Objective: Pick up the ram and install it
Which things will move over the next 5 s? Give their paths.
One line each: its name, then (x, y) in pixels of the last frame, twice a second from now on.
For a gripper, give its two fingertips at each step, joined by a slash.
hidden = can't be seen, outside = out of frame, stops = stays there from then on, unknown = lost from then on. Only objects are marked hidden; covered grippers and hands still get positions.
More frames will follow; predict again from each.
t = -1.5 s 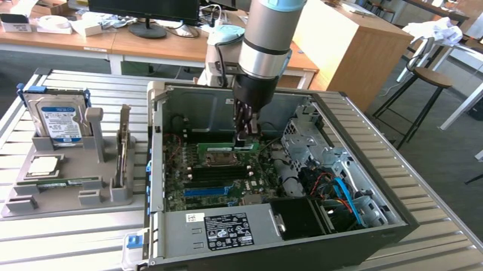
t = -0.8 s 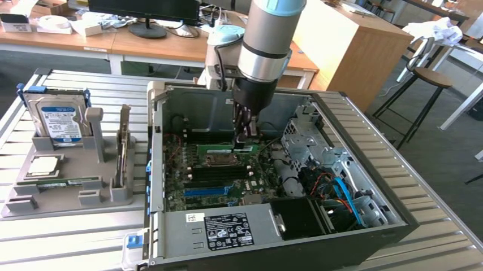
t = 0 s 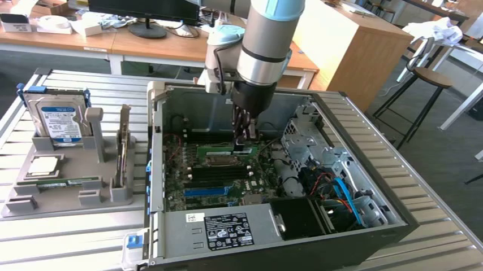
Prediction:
green RAM stick: (226, 151) (226, 153) (226, 154) (225, 156) (225, 157) (225, 158) (225, 159) stops
gripper: (236, 149)/(236, 149) (236, 150)/(236, 150) (235, 151)/(235, 152) (235, 152)/(235, 153) (235, 153)/(235, 154) (234, 155)/(234, 155) (234, 155)/(234, 156) stops

